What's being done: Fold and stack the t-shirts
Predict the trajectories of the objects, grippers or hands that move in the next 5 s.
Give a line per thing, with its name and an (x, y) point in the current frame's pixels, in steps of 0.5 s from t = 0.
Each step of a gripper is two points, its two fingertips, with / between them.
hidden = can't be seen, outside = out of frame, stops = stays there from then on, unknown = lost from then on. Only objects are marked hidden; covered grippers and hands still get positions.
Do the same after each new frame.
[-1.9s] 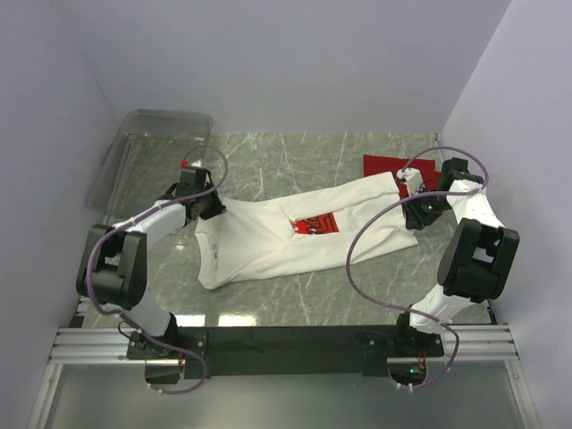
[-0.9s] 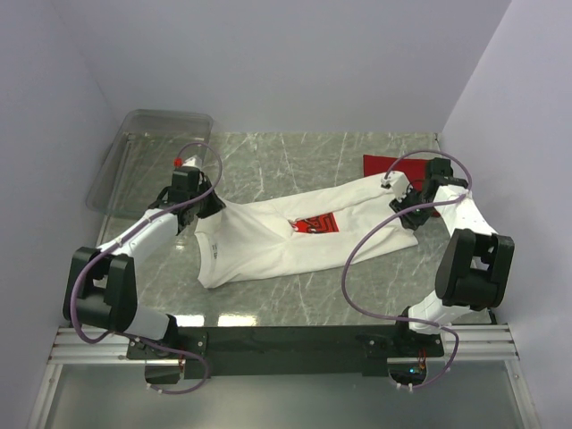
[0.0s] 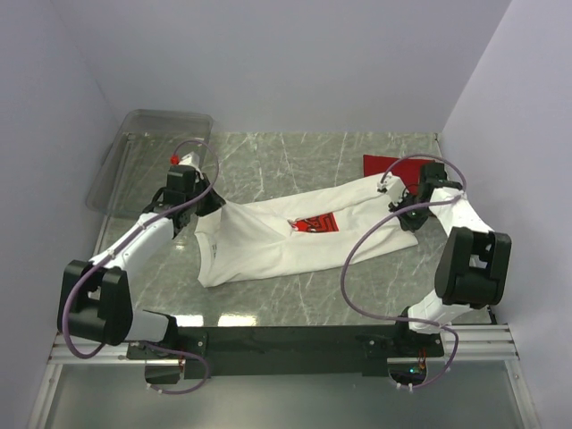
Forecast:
robot's left gripper: (224, 201)/(224, 201) (218, 204)/(218, 204) (217, 226)/(217, 226) (213, 241)/(213, 241) (213, 231)/(213, 231) (216, 216)/(216, 216) (218, 203)/(218, 203) (218, 200)/(218, 200) (217, 198)/(217, 198) (217, 198)/(217, 198) (213, 178)/(221, 175)
robot's right gripper: (403, 228)/(403, 228) (418, 229)/(418, 229) (424, 247)/(424, 247) (429, 255)/(429, 255) (414, 243)/(414, 243) (409, 228)/(409, 228) (409, 227)/(409, 227) (405, 224)/(405, 224) (402, 219)/(405, 216) (400, 212)/(407, 206) (390, 212)/(397, 207)

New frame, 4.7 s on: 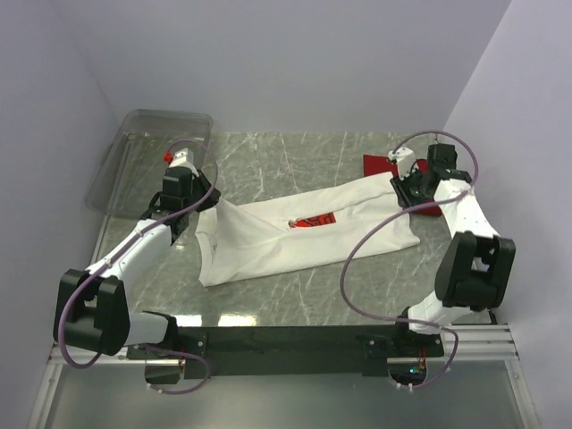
robot's left gripper: (215, 194)/(219, 192) (212, 183)/(221, 180) (213, 243)/(221, 237) (205, 275)/(213, 267) (204, 278)/(212, 272) (203, 270)/(203, 270) (192, 270)/(209, 257) (199, 242)/(222, 228) (191, 239)/(212, 224) (189, 244)/(210, 229) (184, 245)/(205, 230)
robot's right gripper: (398, 204)/(406, 198) (382, 220)/(389, 213) (310, 218)/(313, 209) (280, 225)/(284, 217) (279, 224)/(282, 216) (277, 227)/(281, 220) (270, 223)/(275, 216) (260, 229)/(265, 222) (254, 230)/(257, 225) (260, 238)/(260, 238) (256, 258)/(257, 246)

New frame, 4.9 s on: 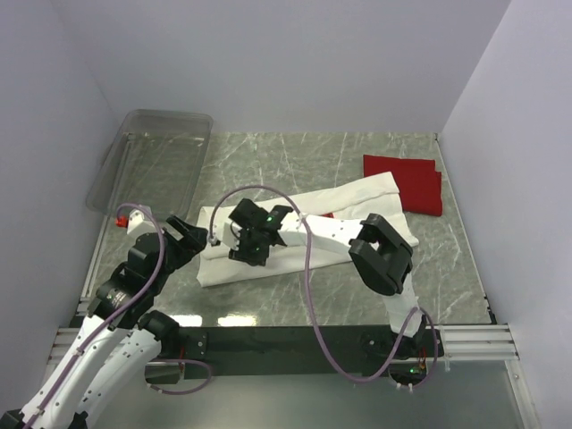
robot's left gripper: (185, 245)/(205, 229) (184, 245)/(204, 230) (184, 246)/(204, 231) (184, 246)/(205, 231) (184, 246)/(205, 231) (185, 246)/(205, 231) (186, 246)/(207, 231) (186, 246)/(207, 231) (190, 246)/(211, 232) (195, 252)/(216, 237) (204, 267)/(220, 257)
robot's right gripper: (252, 265)/(253, 254) (246, 219)/(250, 208) (241, 242)/(246, 234) (241, 236)/(241, 236) (246, 221)/(246, 221) (261, 210)/(261, 210) (266, 205)/(266, 205) (272, 205)/(272, 205) (278, 207)/(278, 206) (289, 201)/(295, 196) (371, 206)/(378, 201)

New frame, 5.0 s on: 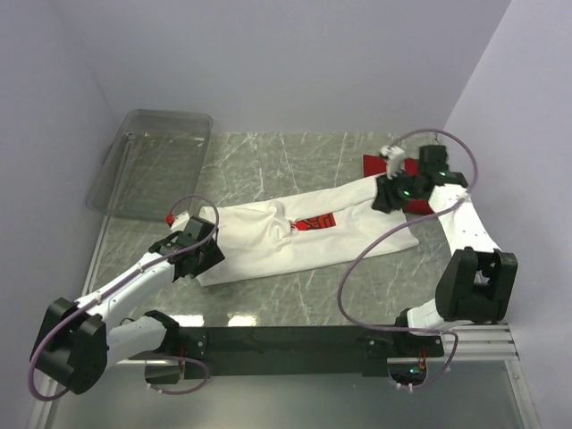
white t-shirt with red print: (301, 232) (301, 232) (302, 231) (303, 231) (303, 231) (304, 231) (305, 231) (307, 233) (310, 239) (313, 244) (313, 244)
robot's left gripper: (204, 267)/(220, 257) (204, 274)/(217, 265) (212, 265)/(212, 265) (214, 262)/(214, 262) (214, 261)/(214, 261) (214, 261)/(214, 261) (210, 262)/(210, 262) (204, 273)/(204, 273) (208, 286)/(211, 283) (195, 252)/(217, 236) (199, 229)/(215, 219)
robot's right gripper: (371, 206)/(378, 201) (412, 231)/(420, 229) (411, 242)/(422, 240) (408, 246)/(418, 246) (410, 237)/(420, 237) (405, 238)/(413, 238) (412, 237)/(412, 237) (422, 242)/(422, 242) (423, 250)/(431, 249) (418, 226)/(429, 223) (393, 192)/(403, 188)

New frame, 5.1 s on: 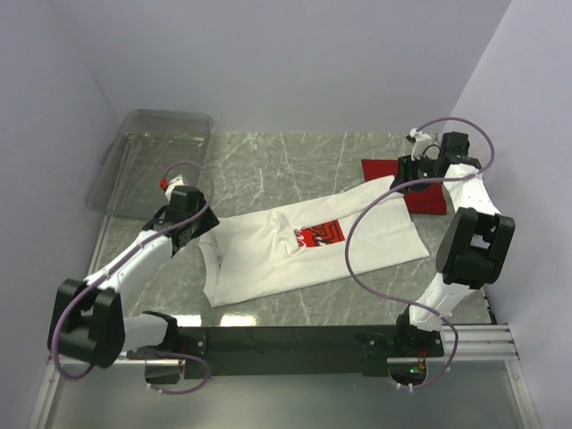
white t-shirt with red print: (313, 244) (313, 244) (313, 244) (313, 244) (316, 242) (315, 241) (312, 230) (312, 219) (311, 209) stops
robot's left gripper: (203, 227)/(216, 219) (206, 225)/(218, 218) (205, 227)/(218, 220) (205, 229)/(217, 223) (209, 224)/(217, 219) (216, 217)/(216, 217) (224, 190)/(224, 190) (239, 157)/(239, 157) (254, 134)/(254, 134) (255, 133)/(264, 126) (240, 157)/(256, 152)
robot's right gripper: (390, 188)/(401, 185) (389, 180)/(401, 180) (383, 180)/(394, 180) (385, 183)/(388, 183) (394, 176)/(395, 176) (393, 177)/(394, 177) (399, 182)/(400, 182) (407, 189)/(408, 189) (406, 217)/(407, 217) (409, 220)/(410, 220) (423, 219)/(441, 220)

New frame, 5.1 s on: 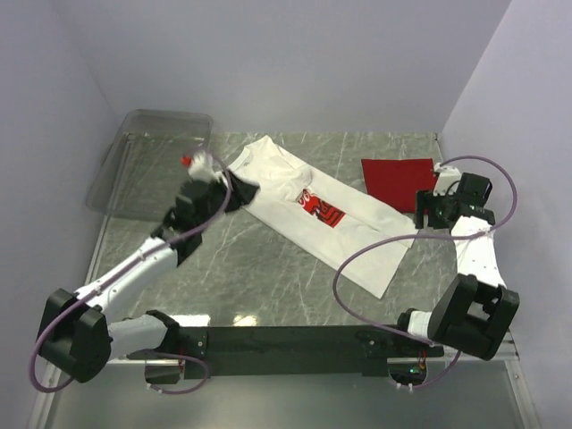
white t-shirt with red print: (315, 210) (315, 210) (315, 211) (314, 214) (309, 229) (308, 238) stops
robot's left gripper: (244, 190)/(258, 185) (229, 243)/(241, 236) (205, 257)/(217, 248) (204, 257)/(217, 248) (204, 258)/(218, 248) (210, 255)/(226, 244) (234, 228)/(250, 216) (252, 211)/(266, 202) stops
robot's right gripper: (413, 219)/(439, 216) (352, 274)/(357, 251) (343, 283)/(349, 264) (344, 276)/(345, 275) (311, 302)/(311, 302) (302, 291)/(307, 262) (343, 197)/(361, 185) (309, 184)/(321, 182) (302, 196)/(314, 195) (304, 200)/(307, 200) (309, 197)/(310, 197)

